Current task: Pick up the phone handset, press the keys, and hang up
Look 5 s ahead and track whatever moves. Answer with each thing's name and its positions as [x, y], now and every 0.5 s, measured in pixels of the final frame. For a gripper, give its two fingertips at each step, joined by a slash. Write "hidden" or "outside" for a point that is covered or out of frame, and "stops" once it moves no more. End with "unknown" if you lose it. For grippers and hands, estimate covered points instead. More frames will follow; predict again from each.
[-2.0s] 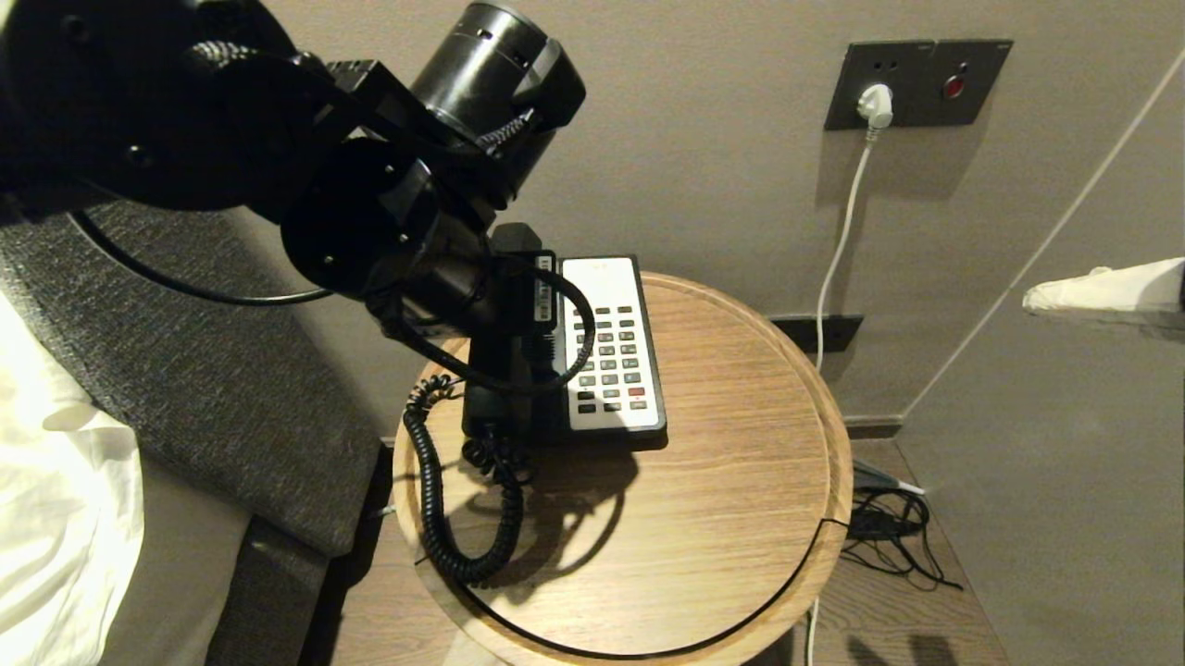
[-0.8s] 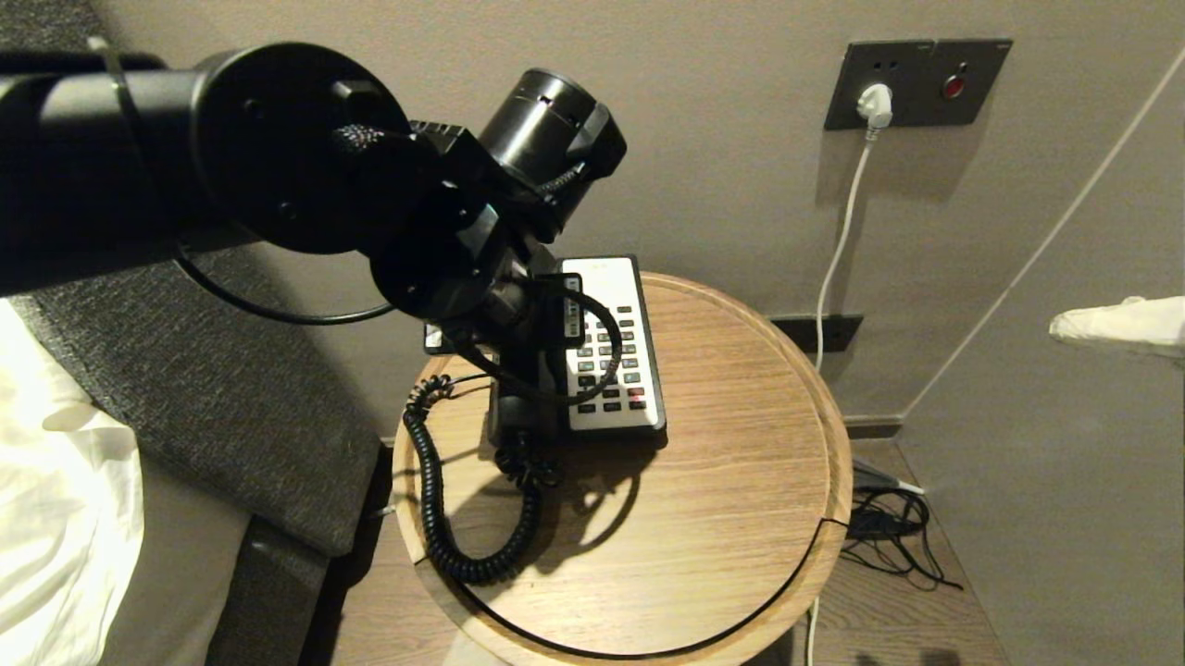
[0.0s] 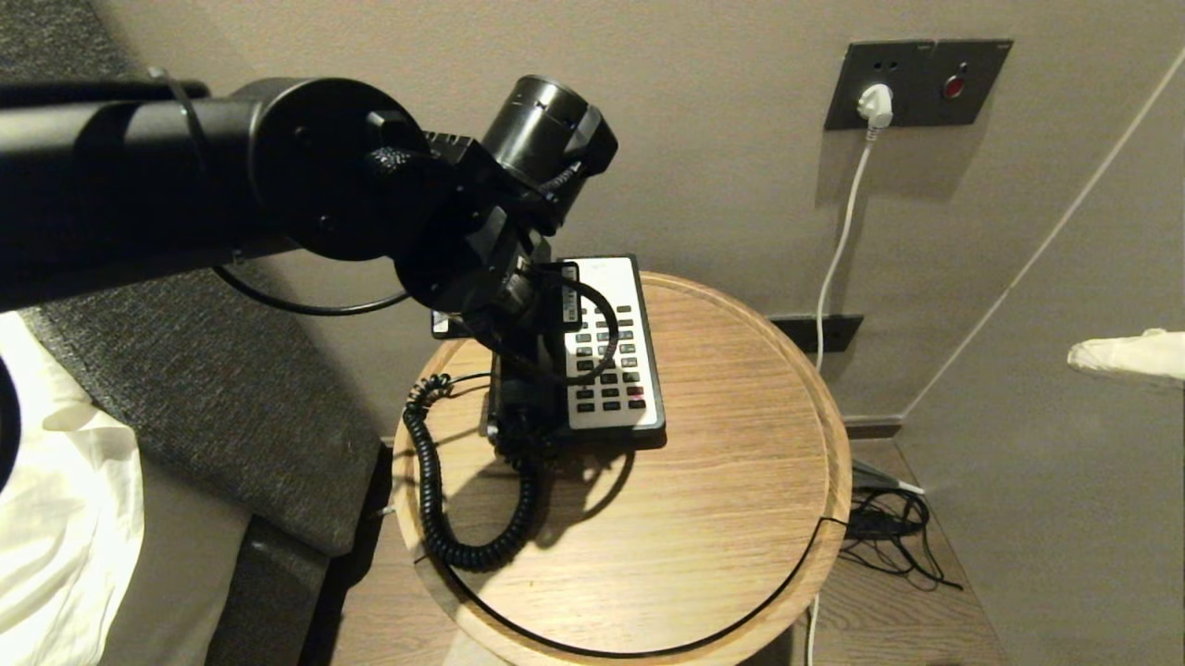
robot's left gripper: [509, 320]/[549, 317] [512, 323]/[552, 320] [515, 328]/[556, 325] [487, 317]/[569, 309] [427, 295]/[486, 285] [149, 325]/[155, 322] outside outside [45, 445]/[50, 443] [75, 449]/[80, 447] [77, 457]/[82, 455]
robot's right gripper: [1061, 339]/[1063, 340] [1069, 344]/[1071, 345] [1076, 344]/[1078, 345] [1073, 357]/[1075, 359] [1077, 387]/[1079, 388] [1127, 434]/[1129, 436] [1137, 428]/[1138, 429] [956, 370]/[958, 371] [758, 337]/[761, 338] [680, 371]/[682, 371] [650, 378]/[652, 379]

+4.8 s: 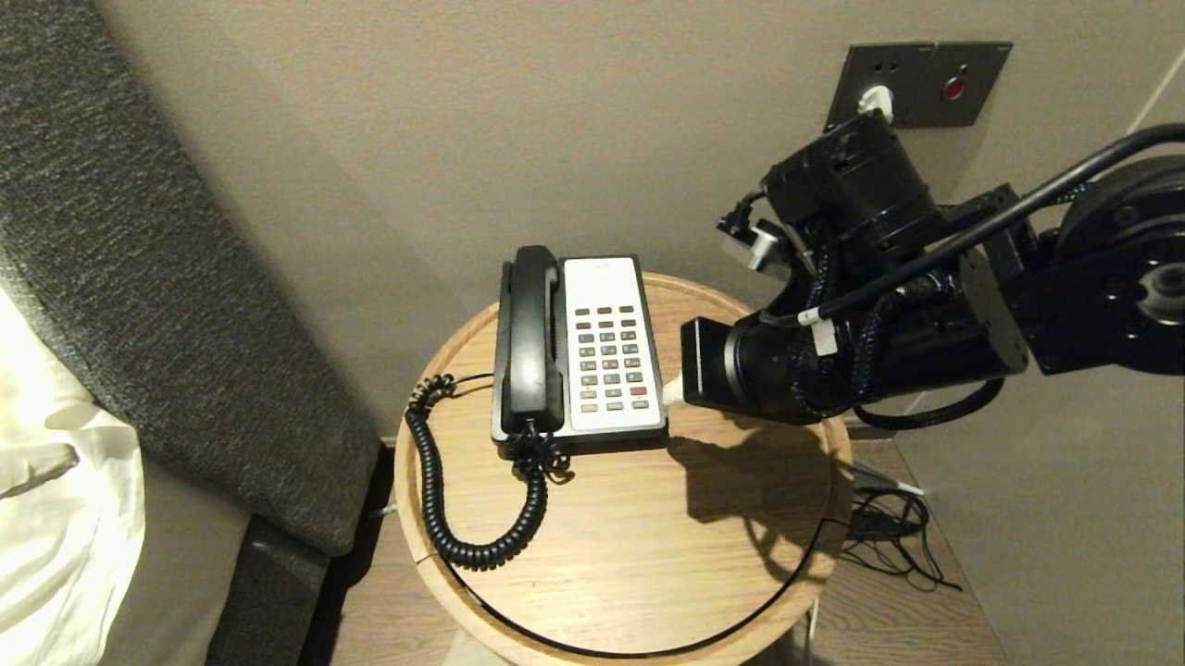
robot's left gripper: [78, 457]/[83, 455] [77, 458]/[81, 455] [79, 462]/[83, 459] [79, 464]/[84, 461] [83, 470]/[88, 467] [88, 481]/[92, 478] [14, 488]/[19, 485] outside outside outside outside
robot's right gripper: [660, 384]/[662, 384] [636, 373]/[638, 373] [631, 383]/[634, 383] [629, 386]/[631, 386] [628, 388]/[630, 389] [645, 362]/[647, 362] [758, 365]/[760, 365] [1087, 459]/[1089, 460] outside outside outside

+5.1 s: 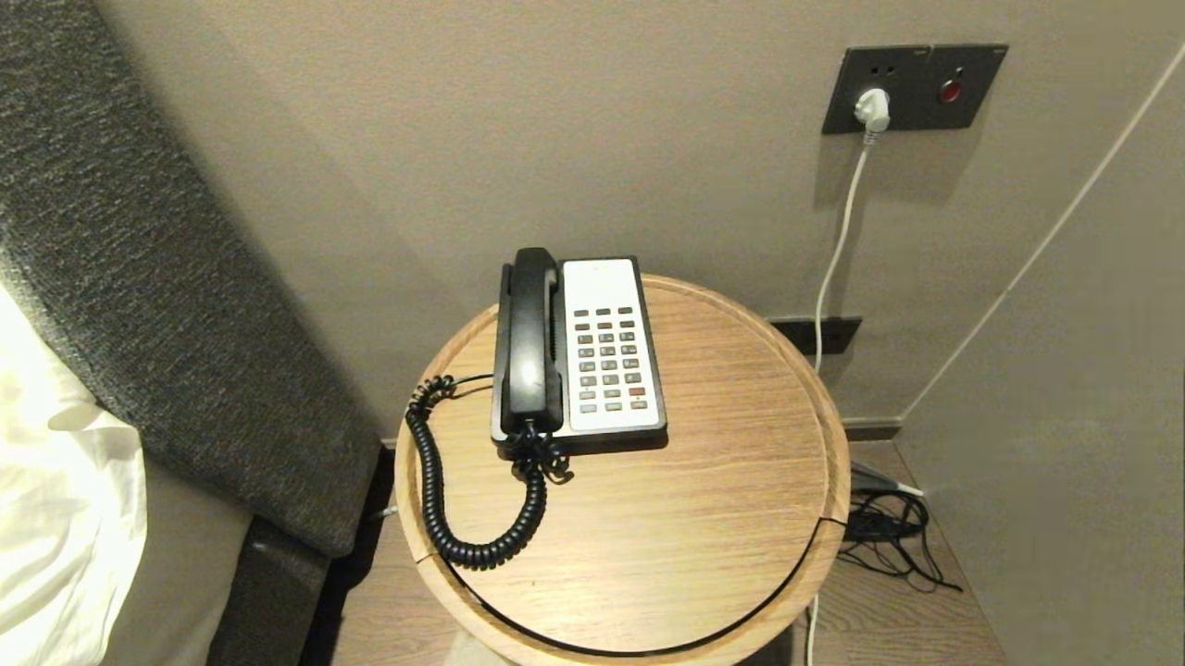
black phone handset: [531, 339] [531, 339] [531, 339] [531, 339] [531, 339] [531, 339] [531, 339] [531, 339] [533, 342] [538, 355] [544, 368]

